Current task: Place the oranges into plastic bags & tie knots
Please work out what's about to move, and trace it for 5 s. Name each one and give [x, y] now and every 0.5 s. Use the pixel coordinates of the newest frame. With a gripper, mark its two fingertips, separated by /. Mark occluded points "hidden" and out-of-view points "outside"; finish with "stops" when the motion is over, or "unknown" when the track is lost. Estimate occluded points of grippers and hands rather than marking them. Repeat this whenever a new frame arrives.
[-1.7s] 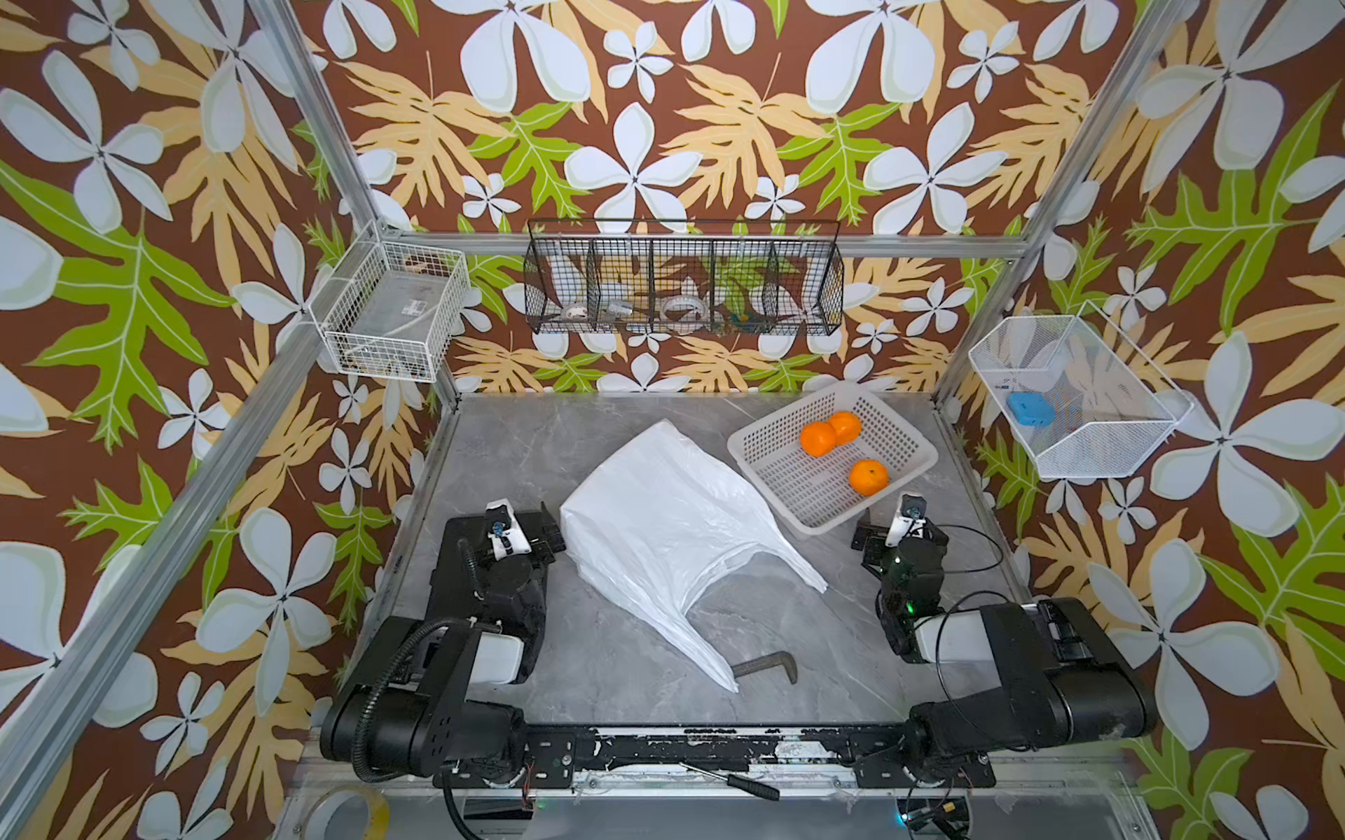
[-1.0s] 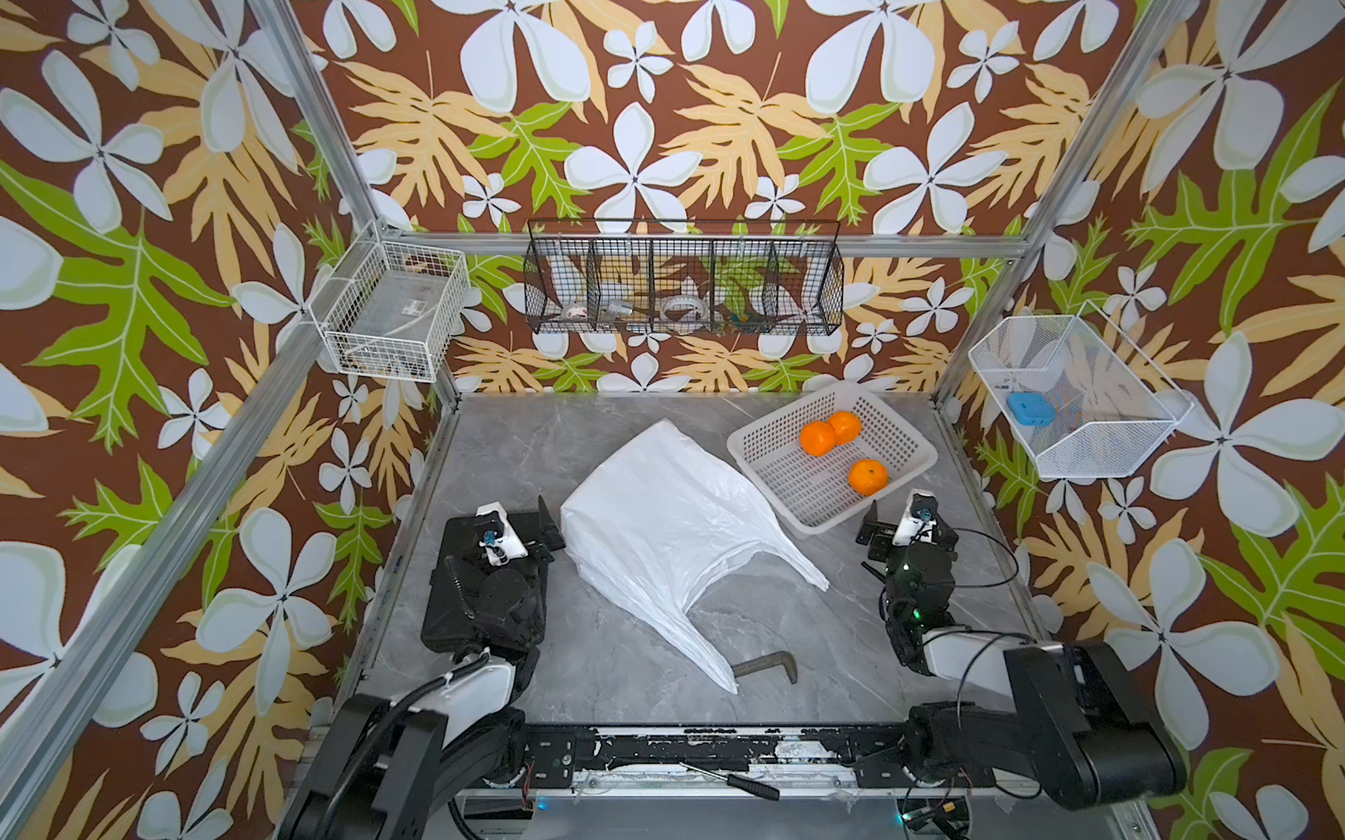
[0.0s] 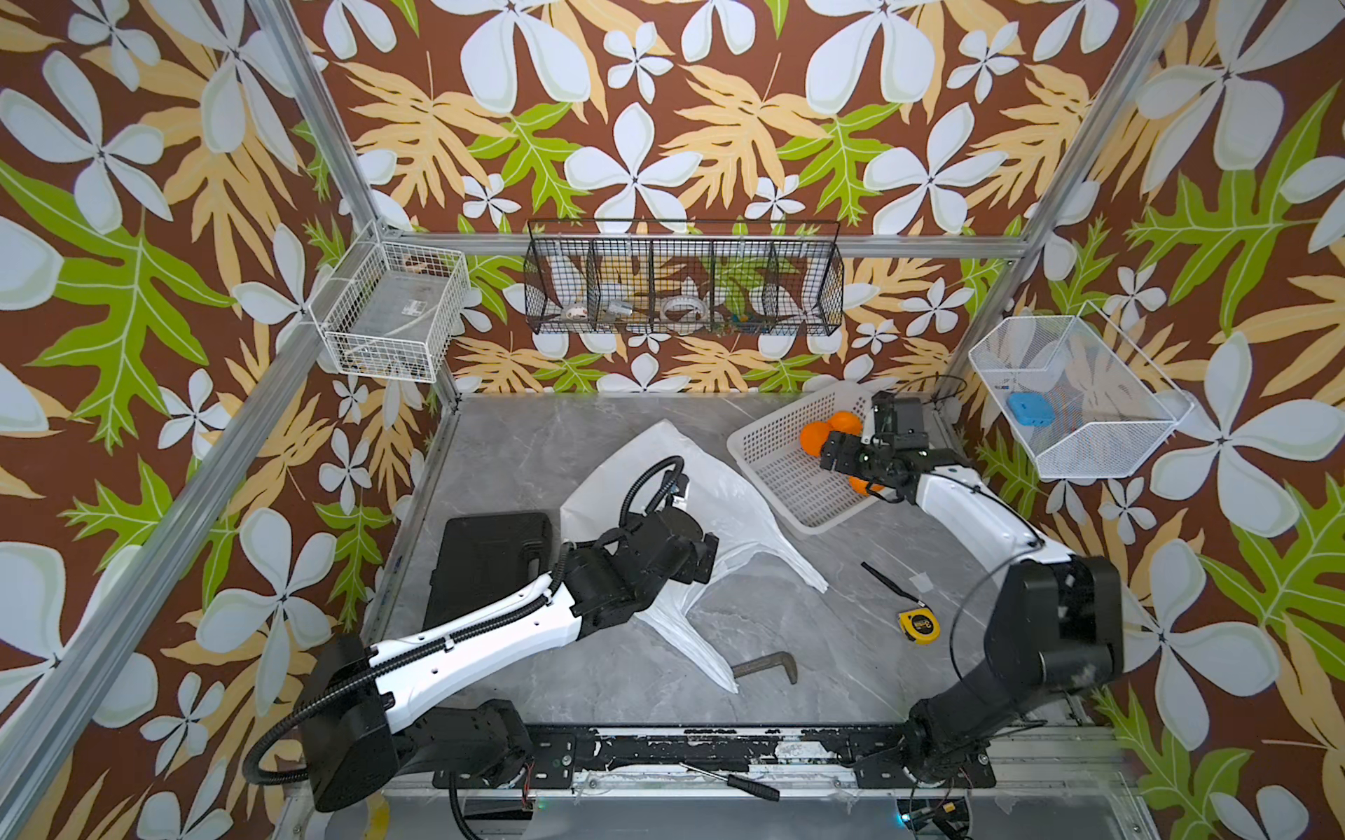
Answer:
orange 1: [815, 437] [814, 438] [814, 439] [815, 437] [817, 451] [821, 476] [824, 500] [747, 514] hidden hidden hidden
robot's left gripper: [652, 521]/[709, 538] [690, 544]/[740, 572] [693, 542]/[736, 573] [693, 537]/[726, 569] [695, 528]/[696, 530] [698, 487]/[700, 487] [704, 470]/[706, 470] [711, 474]/[713, 474] [686, 472]/[688, 472] stops
robot's right gripper: [824, 449]/[869, 462] [800, 439]/[839, 454] [803, 433]/[826, 444] [804, 434]/[826, 444] [813, 427]/[836, 436] [819, 423]/[847, 424] [806, 514]/[826, 496] [736, 507]/[758, 502] [750, 497]/[795, 483] [870, 434]/[922, 452] [833, 424]/[875, 442]

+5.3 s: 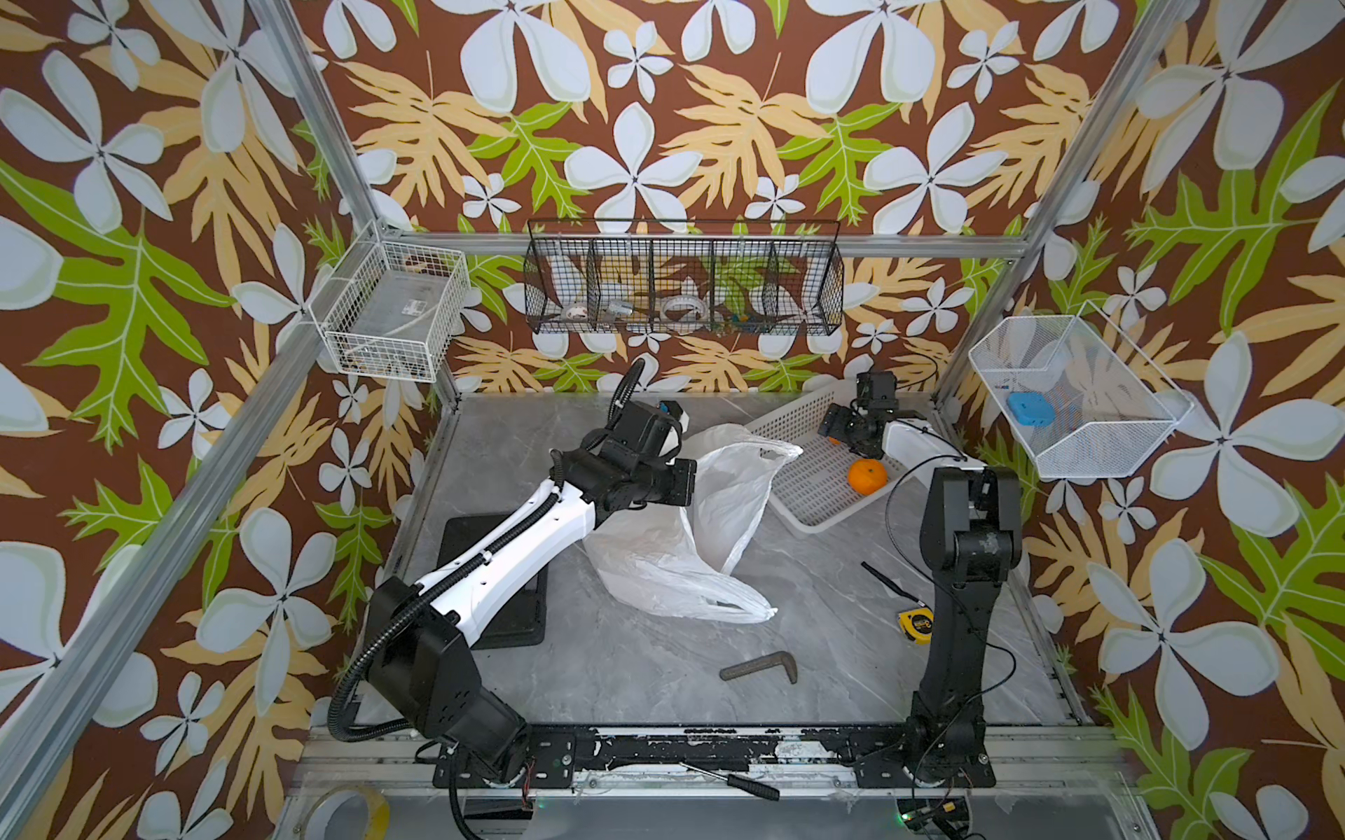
orange 2: [841, 426] [843, 428] [844, 425] [850, 425] [856, 426] [847, 437] [773, 488] [720, 529] [710, 554] stops
robot's right gripper: [826, 423]/[864, 439] [829, 421]/[852, 431] [833, 434]/[858, 442] [828, 407]/[859, 427] [836, 420]/[858, 436] [844, 414]/[863, 425] [778, 516]/[796, 517] [695, 513]/[732, 510] [795, 491]/[845, 490] [848, 472]/[899, 488] [845, 459]/[894, 471]

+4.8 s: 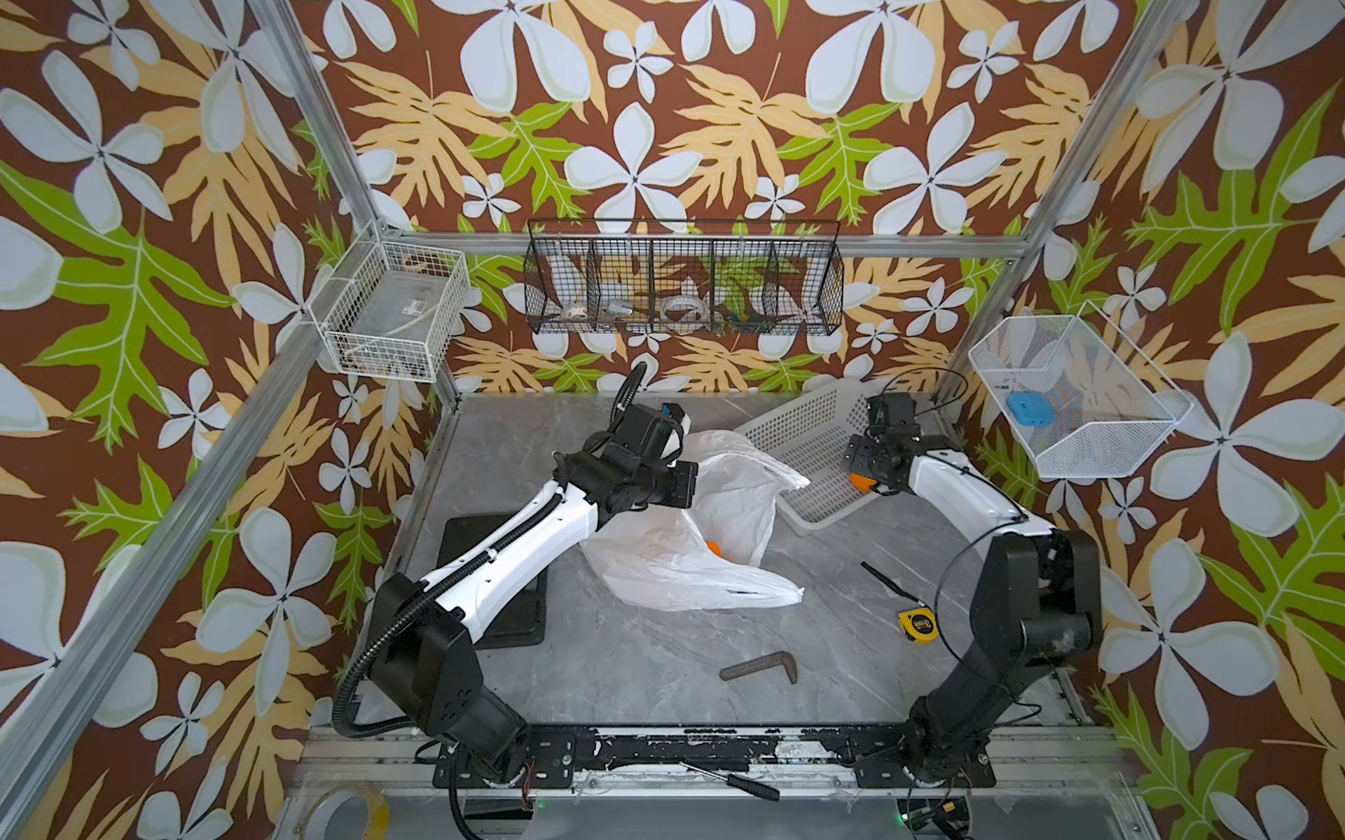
orange 3: [868, 475] [878, 483] [873, 480] [868, 479] [814, 514] [759, 540] [724, 537] [733, 540] stops
robot's right gripper: [856, 459]/[903, 473] [850, 468]/[896, 479] [847, 479]/[878, 487] [859, 474]/[880, 478] [829, 489]/[854, 492] [736, 531]/[757, 524] [723, 514]/[769, 499] [803, 494]/[858, 476] [776, 518]/[806, 494] [778, 517]/[798, 501] [782, 506]/[786, 503]

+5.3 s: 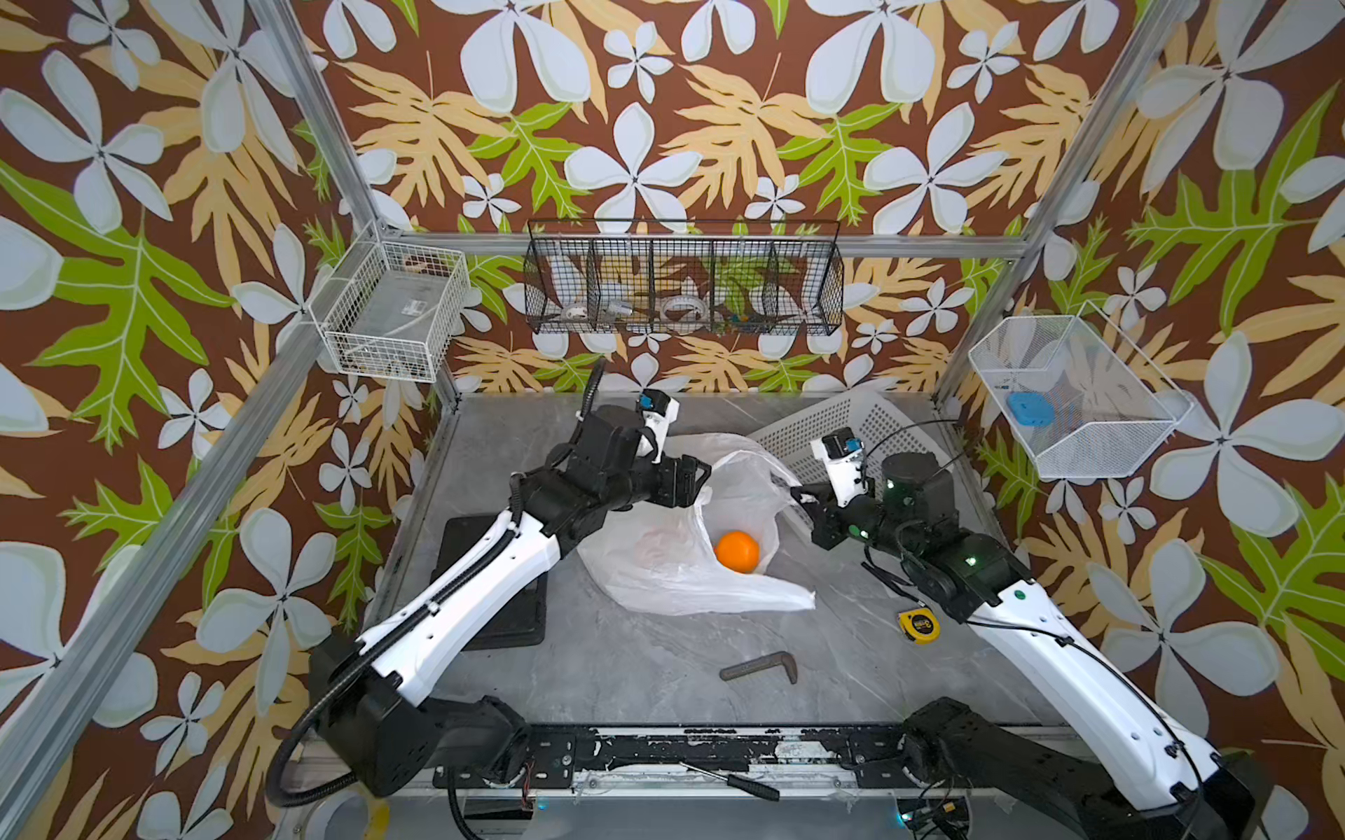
white plastic bag: [685, 531] [699, 529] [706, 523] [708, 523] [708, 523] [710, 523] [722, 521] [764, 512] [746, 501] [724, 506] [683, 519]
robot's left gripper: [671, 462]/[711, 472] [696, 535]/[737, 596] [756, 586]/[792, 651] [802, 608]/[821, 663] [797, 588]/[806, 626] [800, 592]/[802, 613] [801, 597]/[802, 598] [723, 519]/[724, 521] [663, 457]/[663, 458] [646, 439]/[646, 440] [621, 433]/[622, 434]
robot's right gripper: [793, 490]/[794, 489] [805, 435]/[806, 435] [795, 435]/[797, 435] [791, 441]/[793, 441] [791, 445]/[792, 445] [792, 446]/[793, 446] [803, 434]/[805, 434] [852, 398]/[854, 398] [873, 410]/[875, 410] [837, 472]/[841, 471] [806, 450]/[846, 422]

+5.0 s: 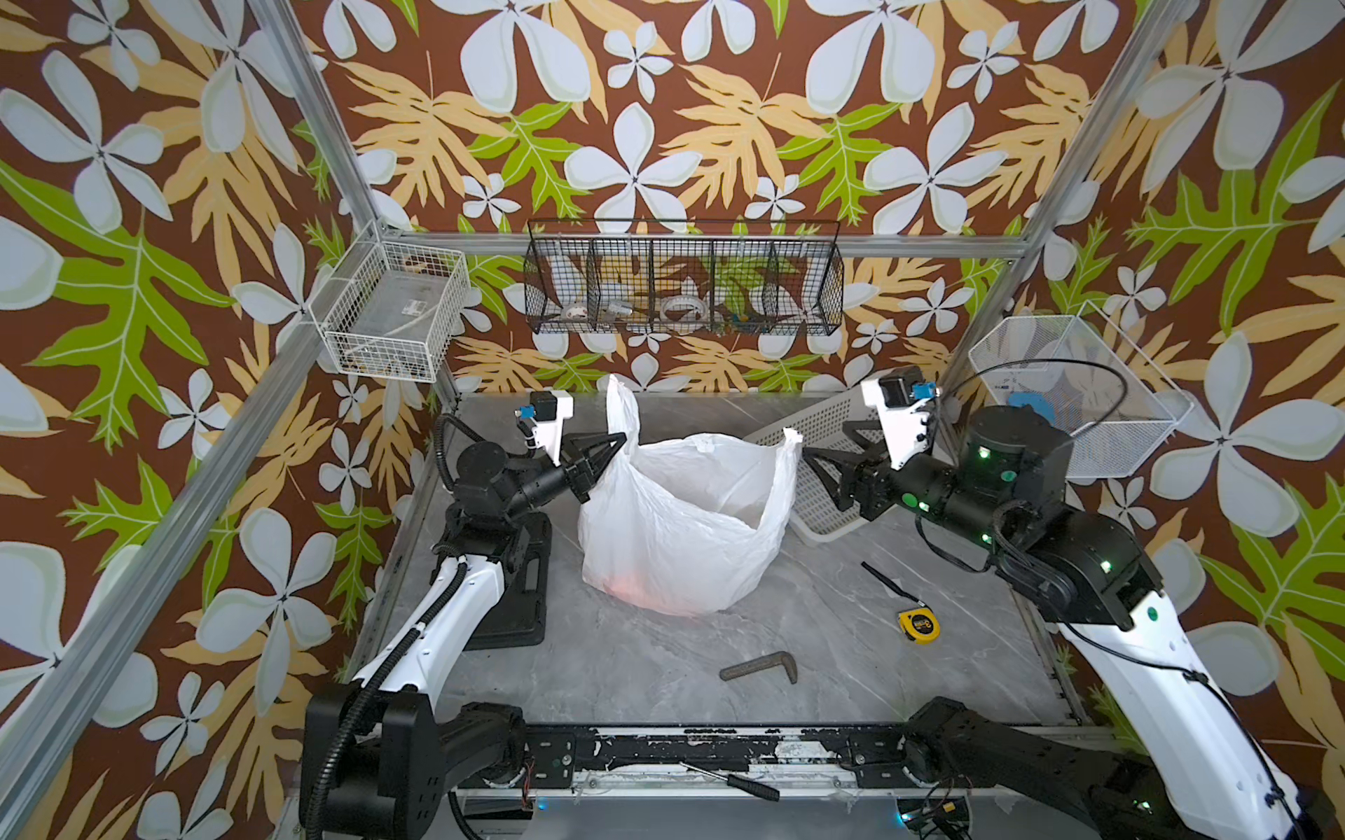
white plastic bag: [683, 519] [679, 519] [677, 519] [675, 519] [673, 521] [674, 522] [675, 524] [689, 520] [714, 534] [706, 571] [706, 573]
robot's left gripper: [622, 434]/[622, 435] [617, 431]/[618, 431] [619, 432]/[620, 433] [619, 433]/[620, 433] [619, 433]/[620, 434] [619, 431]/[620, 432] [619, 432]/[620, 433] [621, 435]/[621, 436] [660, 485]/[660, 487] [678, 493]/[678, 494] [671, 490]/[683, 516]
robot's right gripper: [803, 452]/[843, 426] [795, 449]/[849, 407] [783, 492]/[798, 430] [774, 500]/[786, 441] [750, 510]/[762, 452] [754, 505]/[772, 450] [757, 505]/[767, 473] [773, 470]/[774, 469] [771, 472]/[771, 471] [710, 487]/[711, 486] [698, 490]/[699, 489]

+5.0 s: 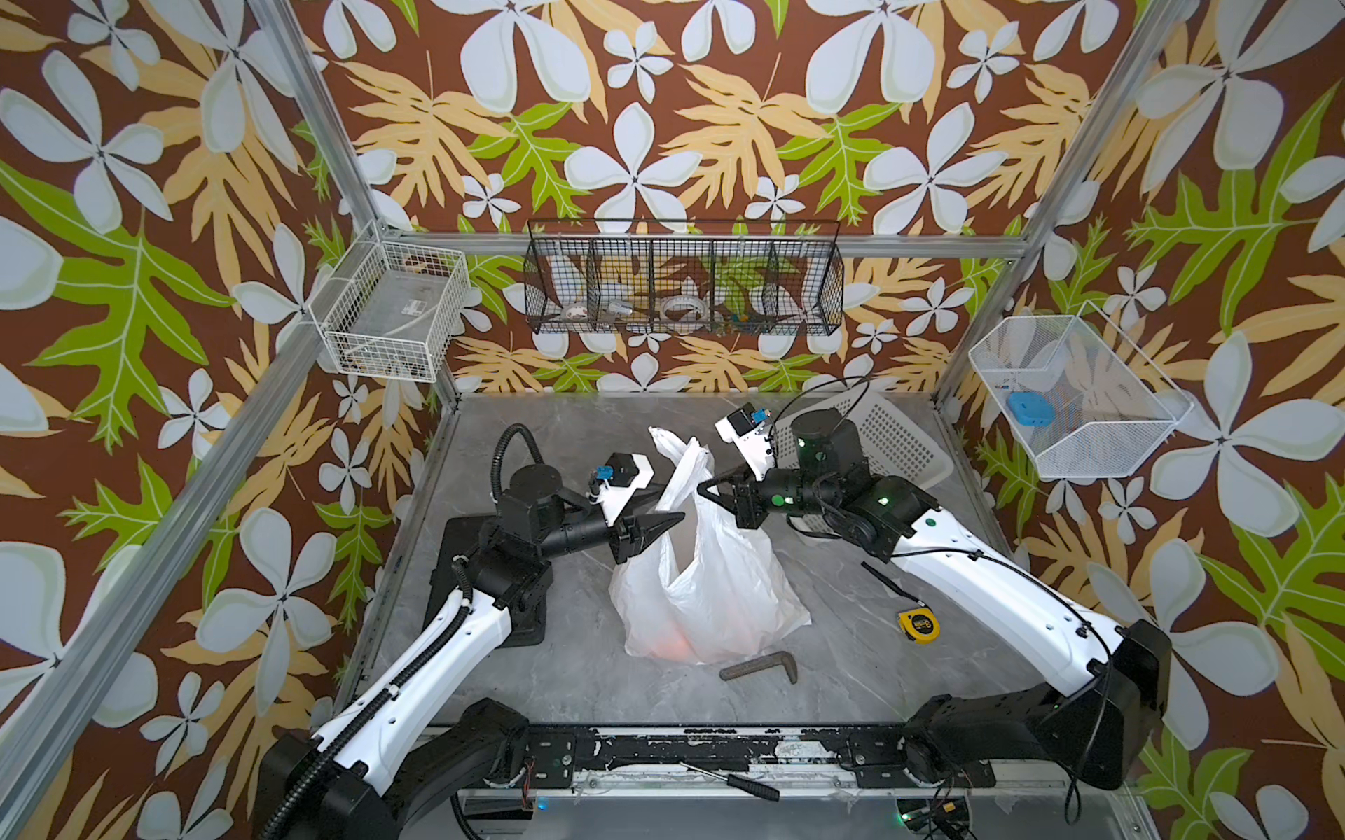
white plastic bag: [706, 573] [704, 573] [703, 573] [700, 572] [696, 569] [688, 551] [679, 532] [676, 519] [692, 533] [712, 559] [710, 567]
robot's left gripper: [671, 490]/[683, 516] [661, 487]/[673, 525] [658, 477]/[669, 514] [662, 468]/[668, 506] [666, 478]/[667, 507] [668, 487]/[668, 489] [661, 476]/[661, 478] [684, 454]/[685, 455] [739, 443]/[740, 444] [731, 476]/[732, 477] [729, 480]/[730, 481]
robot's right gripper: [698, 490]/[699, 489] [696, 489]/[697, 488] [689, 487]/[690, 486] [680, 490]/[681, 489] [668, 497]/[669, 496] [667, 499]/[667, 497] [708, 496]/[730, 464] [751, 488]/[780, 451] [813, 465]/[854, 433] [770, 481]/[809, 443] [754, 454]/[782, 439]

